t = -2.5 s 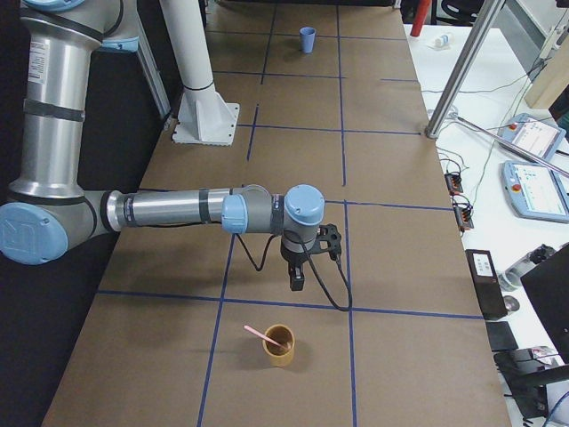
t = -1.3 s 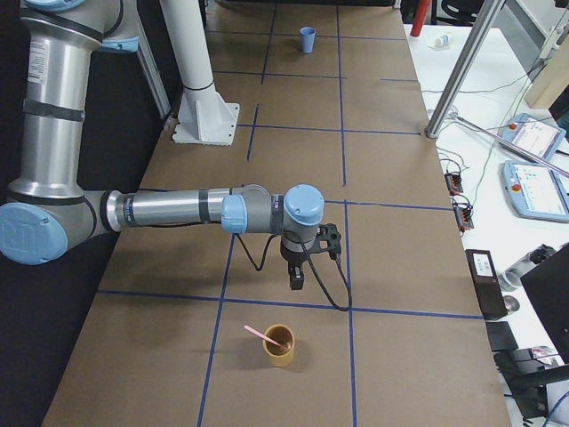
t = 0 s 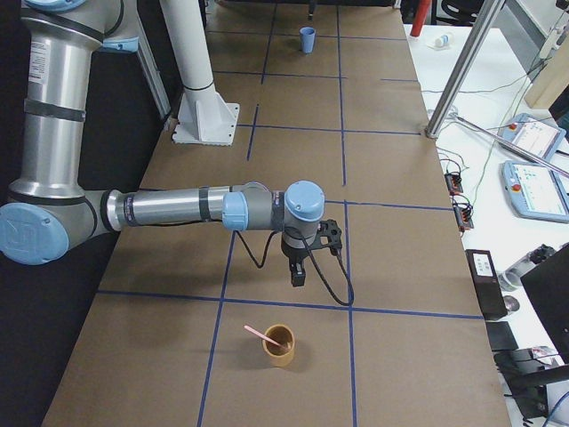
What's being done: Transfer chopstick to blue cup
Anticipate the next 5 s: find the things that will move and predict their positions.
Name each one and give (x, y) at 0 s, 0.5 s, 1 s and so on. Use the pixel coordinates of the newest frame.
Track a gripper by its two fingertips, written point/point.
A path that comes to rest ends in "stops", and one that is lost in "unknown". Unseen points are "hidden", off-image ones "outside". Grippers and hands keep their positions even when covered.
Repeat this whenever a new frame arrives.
blue cup: (308, 40) (308, 40) (307, 52) (307, 72) (307, 91) (307, 104) (307, 113) (305, 115) stops
robot's left gripper: (311, 14)/(309, 20) (309, 24)/(308, 30) (310, 30)/(310, 32) (316, 36)/(316, 36) (307, 79)/(308, 79) (306, 97)/(307, 97) (306, 102)/(306, 103) (304, 104)/(304, 104) (303, 107)/(303, 107) (303, 103)/(304, 106) (304, 83)/(306, 91)
robot's right gripper: (291, 252)/(295, 281) (290, 250)/(295, 279) (290, 247)/(294, 276) (290, 244)/(295, 273) stops

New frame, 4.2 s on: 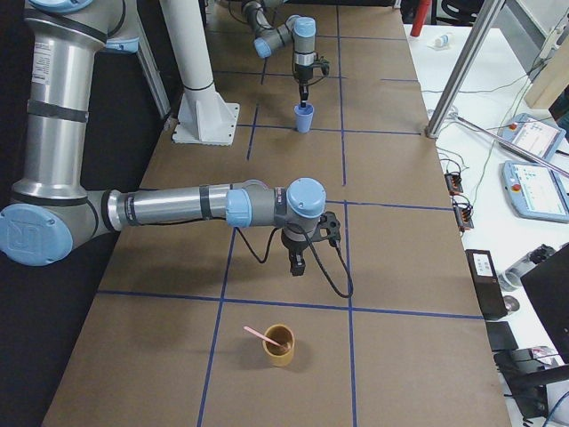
pink chopstick: (267, 338) (267, 338) (267, 338) (267, 338) (267, 338) (267, 338) (270, 332) (275, 324) (280, 309) (287, 263) (300, 212)
tan wooden cup: (278, 345) (278, 345) (278, 345) (278, 345) (278, 345) (278, 345) (282, 344) (288, 342) stops
robot's left gripper: (303, 107)/(303, 108) (304, 95)/(305, 101) (304, 76)/(306, 84) (306, 60)/(309, 67) (306, 57)/(308, 63) (306, 56)/(308, 63) (306, 56)/(308, 62) (305, 55)/(308, 61) (305, 54)/(307, 60) (305, 54)/(307, 59) (301, 49)/(303, 54)
robot's right gripper: (289, 241)/(294, 270) (289, 241)/(294, 269) (292, 253)/(292, 283) (276, 294)/(273, 329) (255, 308)/(248, 343) (252, 316)/(247, 343) (250, 328)/(249, 333) (255, 322)/(255, 326) (257, 299)/(257, 302) (251, 255)/(250, 258) (278, 200)/(277, 203)

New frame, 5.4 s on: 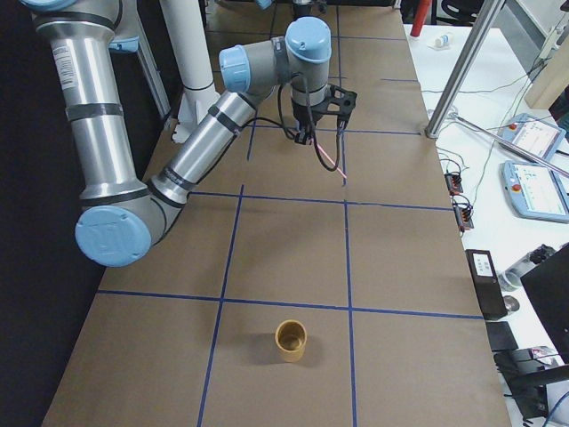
pink chopstick: (328, 157) (319, 124) (311, 92) (308, 93) (304, 94) (301, 95) hidden hidden hidden hidden (294, 109)
robot's left gripper: (302, 45)/(304, 52) (305, 40)/(306, 47) (306, 39)/(307, 46) (306, 39)/(307, 46) (306, 39)/(307, 47) (306, 39)/(307, 47) (306, 39)/(307, 47) (305, 36)/(305, 44) (308, 19)/(305, 28) (315, 1)/(310, 8) outside
robot's right gripper: (309, 141)/(308, 143) (309, 93)/(308, 95) (300, 76)/(299, 78) (292, 70)/(291, 71) (291, 72)/(290, 73) (293, 78)/(292, 80) (298, 77)/(292, 85) (317, 79)/(304, 96) (331, 131)/(320, 153) (322, 206)/(320, 233) (298, 264)/(303, 294)

